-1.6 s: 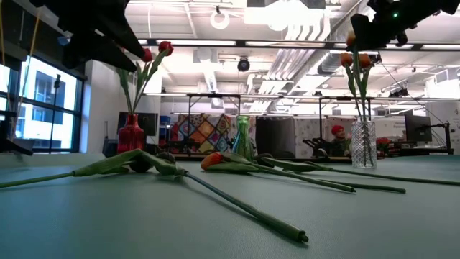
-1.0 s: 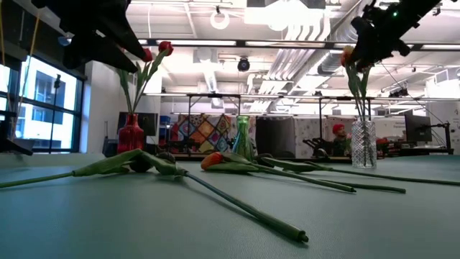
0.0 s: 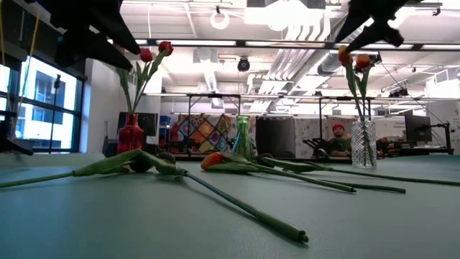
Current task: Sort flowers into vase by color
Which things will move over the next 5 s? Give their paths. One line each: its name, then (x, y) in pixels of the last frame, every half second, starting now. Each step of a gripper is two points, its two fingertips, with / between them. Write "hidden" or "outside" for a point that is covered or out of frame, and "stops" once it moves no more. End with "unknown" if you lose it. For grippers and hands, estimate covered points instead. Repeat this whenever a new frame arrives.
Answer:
orange tulip: (269, 170) (269, 170) (269, 170) (268, 170) (267, 169) (272, 163) (247, 114) (232, 33) (282, 27) (332, 21) (362, 23)
dark purple tulip: (299, 174) (299, 174) (299, 174) (298, 174) (297, 173) (301, 172) (293, 169) (287, 172) stops
robot's left gripper: (132, 67)/(139, 54) (126, 70)/(132, 57) (118, 71)/(122, 58) (105, 67)/(109, 52) (102, 64)/(106, 48) (105, 64)/(109, 48) (104, 63)/(108, 48) (100, 63)/(104, 48) (94, 62)/(98, 47) (98, 63)/(102, 49) (106, 68)/(112, 55)
robot's right gripper: (337, 44)/(345, 53) (309, 60)/(318, 70) (233, 108)/(244, 119) (218, 157)/(226, 159) (235, 166)/(242, 166) (235, 166)/(235, 166) (199, 90)/(199, 90) (215, 5)/(215, 5) outside outside outside

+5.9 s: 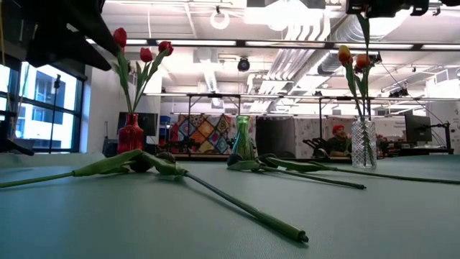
orange tulip: (367, 50) (365, 59) (366, 66) (367, 73) (368, 80) (363, 93) stops
robot's left gripper: (111, 68)/(119, 54) (116, 70)/(124, 58) (118, 72)/(126, 60) (115, 73)/(122, 60) (111, 67)/(119, 53) (113, 66)/(121, 52) (117, 63)/(125, 48) (117, 84)/(125, 70) (122, 97)/(130, 82) (162, 48)/(167, 28) (156, 4)/outside
robot's right gripper: (366, 16)/(366, 16) (363, 23)/(363, 23) (359, 43)/(359, 43) (352, 48)/(360, 49) (370, 34)/(384, 38) (365, 67)/(379, 70) (368, 70)/(381, 76) (362, 82)/(374, 87) (345, 87)/(355, 92) (318, 96)/(328, 103) (278, 103)/(290, 111)

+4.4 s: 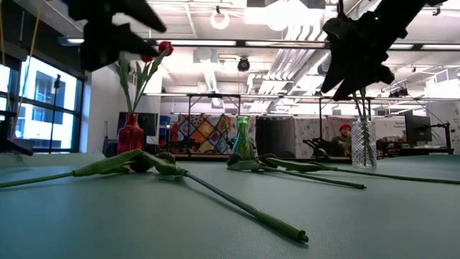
dark purple tulip: (348, 172) (348, 172) (348, 172) (348, 172) (348, 172) (348, 172) (346, 171) (308, 152) (254, 115) (254, 88) (254, 62)
dark purple tulip: (287, 172) (287, 172) (287, 172) (287, 172) (287, 172) (287, 172) (287, 172) (276, 172) (258, 172) (251, 172) (244, 172)
robot's left gripper: (158, 56)/(163, 36) (158, 9)/outside outside outside outside outside outside outside outside outside outside
robot's right gripper: (324, 93)/(334, 100) (284, 97)/(295, 107) (250, 116)/(263, 120) (249, 127)/(262, 129) (278, 159)/(289, 159) (275, 162)/(281, 163) (278, 174)/(286, 174) (251, 146)/(252, 146) (228, 50)/(228, 50) (245, 16)/(245, 16) (251, 16)/(251, 16)

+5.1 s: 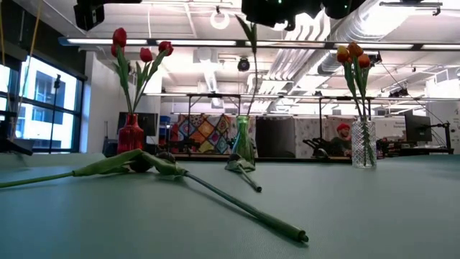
dark purple tulip: (254, 57) (252, 52) (248, 62) (243, 84) (243, 98) (247, 99) (252, 100) (258, 101) stops
robot's left gripper: (141, 0)/outside (142, 3)/outside (141, 5)/outside (141, 6)/outside (141, 6)/outside (141, 6)/outside (141, 6)/outside (140, 10)/outside (140, 10)/outside (140, 10)/outside (124, 21)/(126, 3)
robot's right gripper: (248, 19)/(248, 19) (246, 21)/(246, 21) (244, 21)/(244, 21) (230, 46)/(234, 47) (237, 79)/(246, 84) (244, 67)/(253, 73) (248, 60)/(256, 67) (251, 22)/(259, 31) (230, 60)/(241, 71) (222, 125)/(238, 135) (230, 142)/(245, 150)

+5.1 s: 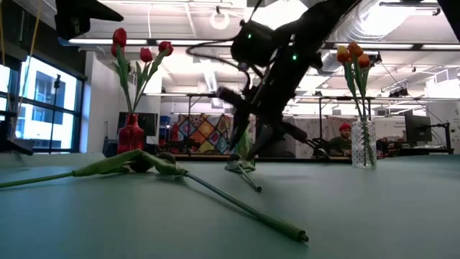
dark purple tulip: (243, 172) (241, 171) (241, 170) (231, 145) (240, 67) (249, 43) (248, 50) (244, 61) (241, 72) (240, 84) (246, 86)
robot's left gripper: (123, 19)/(124, 1) (116, 16)/outside (112, 20)/(112, 1) (113, 21)/(113, 3) (114, 23)/(114, 5) (116, 25)/(116, 8) (116, 25)/(117, 8) (118, 26)/(120, 9) stops
robot's right gripper: (231, 150)/(247, 158) (228, 153)/(240, 160) (224, 167)/(232, 171) (207, 124)/(208, 125) (235, 22)/(235, 22) outside (248, 3)/(248, 3) (241, 17)/(241, 17) (236, 27)/(236, 27) (230, 43)/(232, 44) (241, 33)/(250, 37)

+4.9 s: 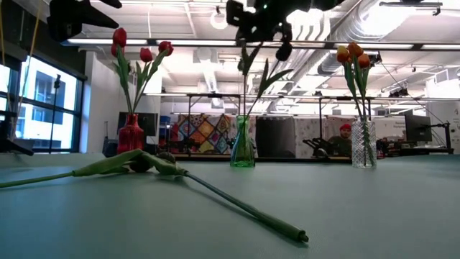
dark purple tulip: (259, 99) (259, 103) (252, 102) (246, 101) (241, 100) stops
dark purple tulip: (246, 83) (247, 97) (243, 98) (239, 99) stops
dark purple tulip: (78, 173) (78, 173) (78, 173) (78, 173) (78, 173) (78, 173) (79, 173) (87, 172) (95, 151) (154, 85) (197, 53)
green glass vase: (243, 143) (243, 143) (236, 143) (230, 143) (224, 142) stops
robot's left gripper: (118, 26)/(121, 9) (118, 26)/(121, 9) (118, 25)/(121, 8) (120, 22)/(123, 5) (119, 40)/(123, 26) (112, 123)/(123, 115) (127, 162)/(141, 158) (144, 173)/(152, 170) (153, 159)/(154, 159) (194, 68)/(194, 67) (203, 16)/(203, 16)
robot's right gripper: (238, 39)/(246, 42) (242, 56)/(250, 60) (238, 50)/(251, 61) (249, 9)/(261, 23) outside/(238, 2) outside/(258, 13) outside/(266, 9) outside/(281, 13) outside/(300, 9) (312, 0)/(319, 13) (308, 12)/(318, 22)

